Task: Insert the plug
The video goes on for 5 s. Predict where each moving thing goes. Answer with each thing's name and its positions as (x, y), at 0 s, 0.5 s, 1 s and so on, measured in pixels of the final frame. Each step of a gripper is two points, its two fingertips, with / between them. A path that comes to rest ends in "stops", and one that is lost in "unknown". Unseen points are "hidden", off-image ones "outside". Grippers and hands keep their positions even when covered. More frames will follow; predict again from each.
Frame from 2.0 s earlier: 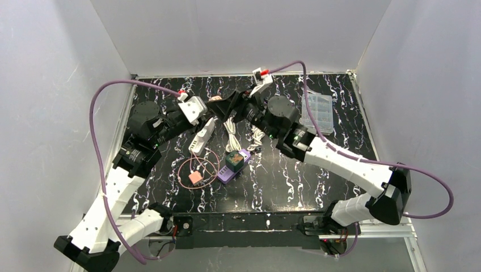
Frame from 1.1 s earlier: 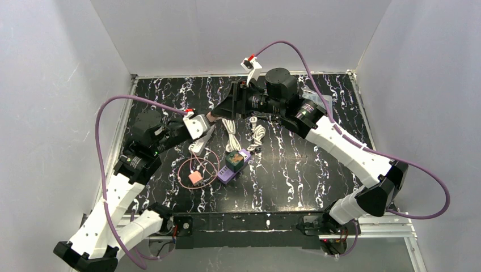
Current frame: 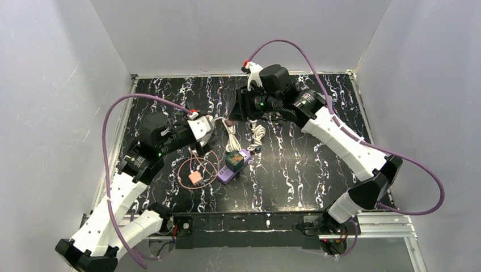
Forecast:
pinkish-brown plug adapter: (231, 122) (251, 141) hidden hidden hidden hidden hidden (265, 144) (270, 140) (272, 141) (268, 151)
coiled white cord with plug: (257, 136) hidden hidden hidden hidden hidden (254, 138) (254, 138) (256, 140) (260, 141) (264, 152)
left gripper: (206, 150)/(214, 141) (205, 164)/(218, 153) (210, 164)/(223, 153) (213, 164)/(228, 152) (213, 168)/(228, 155) (220, 171)/(236, 159) (228, 171)/(244, 157) (227, 172)/(243, 158) (225, 173)/(242, 162) (226, 171)/(246, 165) (225, 172)/(244, 170)
right gripper: (229, 118)/(234, 122) (247, 139)/(254, 143) (248, 147)/(256, 149) (244, 152)/(252, 154) (238, 158)/(246, 161) (243, 156)/(251, 159) (257, 144)/(263, 149) (263, 141)/(268, 147) (269, 137)/(274, 144) (271, 138)/(276, 144) (267, 147)/(273, 154)

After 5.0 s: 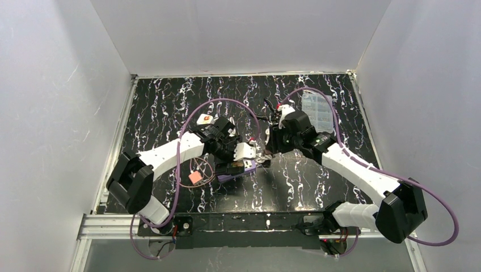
coiled white cord with plug: (264, 152) hidden hidden (273, 146) (273, 146) hidden hidden hidden hidden hidden hidden
left gripper: (225, 172)/(244, 171) (203, 163)/(222, 153) (199, 165)/(219, 153) (200, 164)/(220, 152) (203, 164)/(223, 152) (213, 165)/(233, 154) (218, 166)/(238, 156) stops
right gripper: (267, 147)/(273, 154) (248, 160)/(253, 168) stops

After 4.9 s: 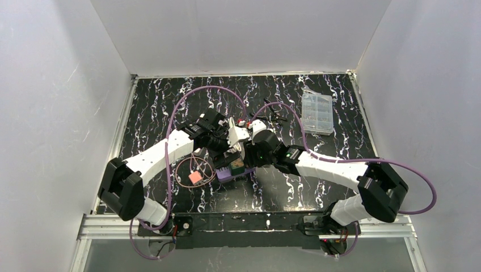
left gripper: (219, 166)/(238, 156) (221, 164)/(241, 153) (222, 164)/(242, 153) (224, 164)/(243, 151) (226, 165)/(245, 151) (227, 167)/(246, 153) (227, 168)/(245, 156) (226, 169)/(245, 157) (228, 167)/(247, 155) (229, 165)/(249, 153) (203, 141)/(219, 125)
right gripper: (246, 160)/(252, 168) (247, 163)/(252, 171) (247, 161)/(254, 174) (247, 159)/(255, 173) (248, 159)/(255, 174) (249, 159)/(256, 174) (251, 156)/(258, 166) (251, 155)/(258, 162) (252, 160)/(258, 166) (254, 162)/(258, 167) (245, 147)/(251, 157)

